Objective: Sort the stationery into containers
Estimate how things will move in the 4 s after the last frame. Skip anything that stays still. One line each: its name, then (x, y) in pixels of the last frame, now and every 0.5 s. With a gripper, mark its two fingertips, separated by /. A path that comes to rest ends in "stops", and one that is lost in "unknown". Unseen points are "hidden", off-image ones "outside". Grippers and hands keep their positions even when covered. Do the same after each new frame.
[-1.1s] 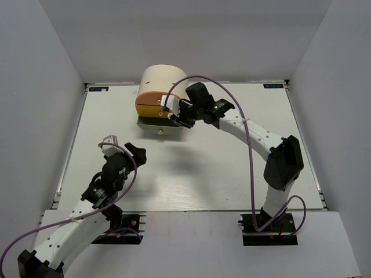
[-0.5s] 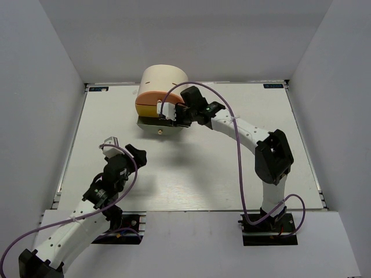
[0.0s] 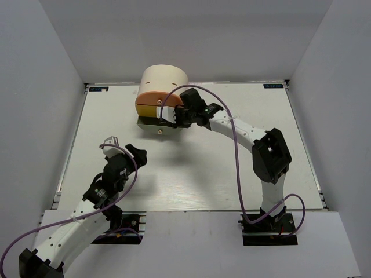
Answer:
grey drawer with brass knob: (160, 125) (160, 125) (160, 125) (160, 125) (160, 122) (161, 119) stops
robot's left gripper: (131, 156)/(145, 151) (132, 157)/(145, 151) (146, 155)/(148, 154) (156, 141)/(166, 139) (159, 132)/(169, 130) (160, 130)/(169, 127) (161, 127)/(170, 124) (161, 125)/(170, 121) (158, 139)/(168, 136)
robot's right gripper: (175, 124)/(175, 118) (177, 131)/(176, 121) (178, 122)/(178, 121) (192, 125)/(193, 122) (200, 126)/(201, 122) (203, 129)/(204, 125) (204, 130)/(206, 126) (205, 131)/(206, 128) (204, 134)/(207, 128)

